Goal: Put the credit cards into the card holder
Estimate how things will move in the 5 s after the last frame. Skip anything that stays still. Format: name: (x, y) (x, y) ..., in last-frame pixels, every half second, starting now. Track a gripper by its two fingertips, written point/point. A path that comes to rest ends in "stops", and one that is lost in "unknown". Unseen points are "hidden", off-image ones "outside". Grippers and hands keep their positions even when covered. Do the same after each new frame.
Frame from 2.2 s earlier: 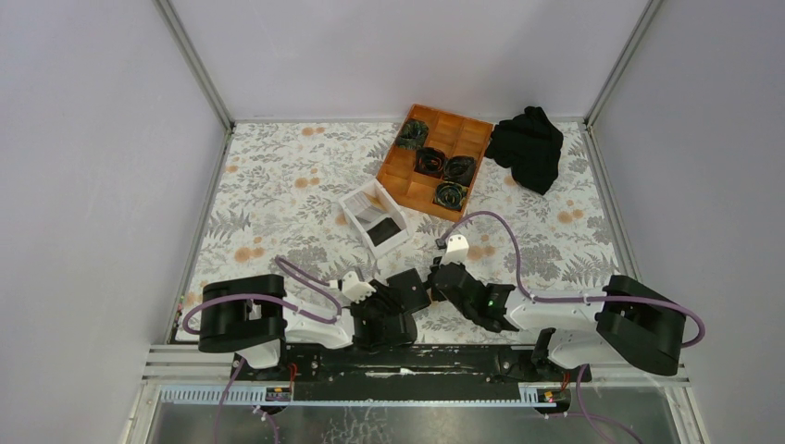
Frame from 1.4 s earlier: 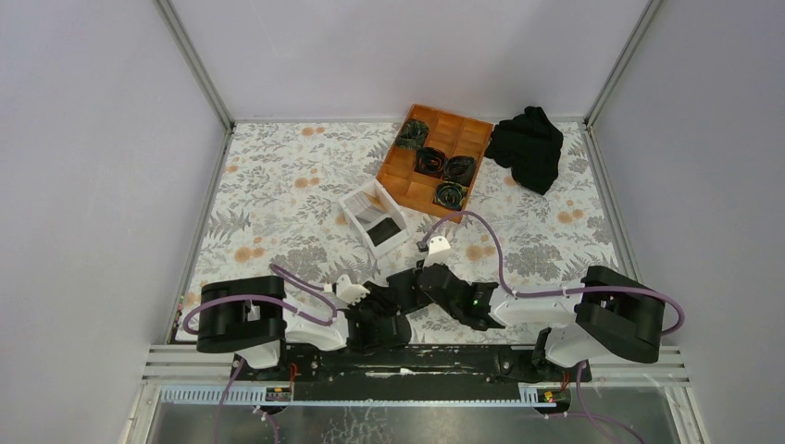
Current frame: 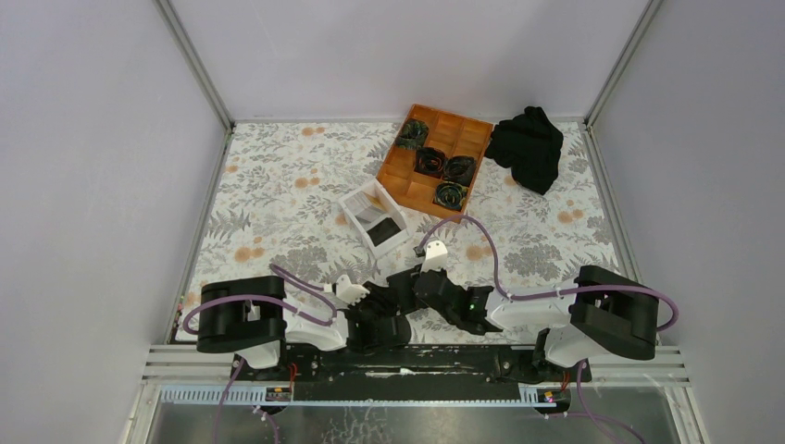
black card holder: (408, 292) (410, 292) (412, 293) (414, 294) (416, 294) (418, 295) stops
robot's right gripper: (414, 283)/(414, 283) (413, 284)/(413, 284) (410, 284)/(410, 284) (411, 287)/(411, 287) (410, 291)/(410, 291) (411, 291)/(411, 291) (410, 292)/(416, 292) (414, 293)/(420, 292) (413, 292)/(420, 290) (413, 290)/(419, 288) (422, 282)/(431, 280)

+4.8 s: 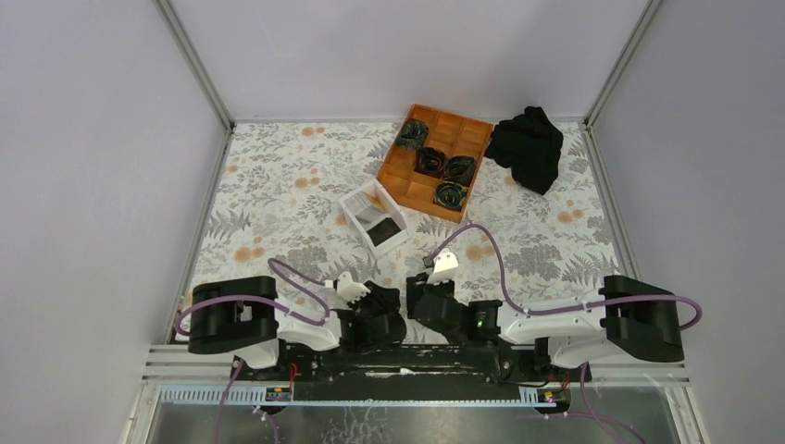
robot's left gripper: (391, 292)/(396, 289) (400, 295)/(407, 293) (408, 295)/(415, 293) (410, 295)/(416, 292) (411, 293)/(417, 290) stops
robot's right gripper: (416, 284)/(423, 282) (444, 282)/(455, 281) (468, 286)/(477, 288) (456, 290)/(464, 293) (448, 290)/(455, 293) (443, 287)/(449, 291) (443, 285)/(449, 289) (458, 286)/(465, 289) (460, 291)/(467, 295) (452, 294)/(459, 297) (447, 294)/(454, 298)

